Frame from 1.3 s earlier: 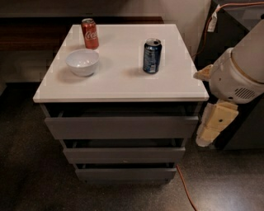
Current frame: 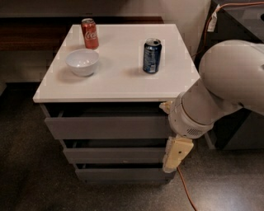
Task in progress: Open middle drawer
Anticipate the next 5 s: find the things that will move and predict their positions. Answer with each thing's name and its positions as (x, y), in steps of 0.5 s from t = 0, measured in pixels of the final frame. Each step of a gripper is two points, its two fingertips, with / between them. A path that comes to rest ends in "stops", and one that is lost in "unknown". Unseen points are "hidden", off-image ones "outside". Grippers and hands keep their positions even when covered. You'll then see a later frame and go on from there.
robot gripper: (160, 106)/(167, 171) (155, 112)/(159, 176) (151, 116)/(153, 178) (145, 120)/(147, 180) (138, 126)/(141, 183) (132, 132)/(135, 188) (125, 139)/(130, 194) (121, 143)/(127, 197) (120, 147)/(127, 197) (123, 147)/(129, 195) (126, 147)/(132, 192)

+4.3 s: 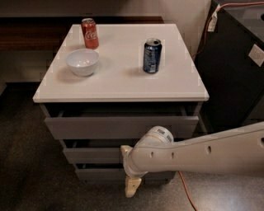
gray drawer: (124, 151) (124, 151) (124, 151) (124, 151) (124, 151) (124, 151) (124, 152) (124, 153) (124, 155) stops
robot gripper: (122, 147)/(128, 196) (125, 147)/(131, 193) (128, 146)/(134, 190) (133, 144)/(136, 186) (135, 142)/(138, 182) (136, 146)/(137, 170) (136, 146)/(136, 156) (136, 149)/(136, 159) (136, 152)/(136, 162) (135, 156)/(135, 165) (135, 157)/(135, 166)

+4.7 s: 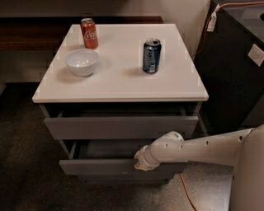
gray drawer: (123, 157) (123, 157) (123, 157) (123, 157) (123, 158) (123, 159) (123, 160) (123, 161) (123, 161) (123, 162) (123, 163)
robot gripper: (135, 157)/(135, 166) (135, 157)/(135, 166) (134, 157)/(134, 166) (134, 157)/(134, 166) (134, 158)/(134, 167) (133, 160)/(133, 169) (132, 162)/(133, 171) (132, 164)/(132, 173) (131, 165)/(132, 174) (130, 167)/(131, 176) (129, 170)/(130, 179)

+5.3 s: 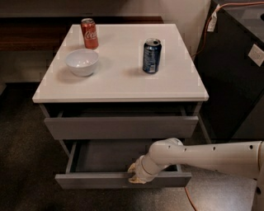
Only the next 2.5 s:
gray drawer: (123, 164) (123, 165) (123, 168) stops
robot gripper: (128, 171)/(129, 180) (127, 174)/(129, 183) (125, 180)/(127, 189) (122, 188)/(124, 197) (119, 196)/(122, 205) (117, 202)/(120, 209)

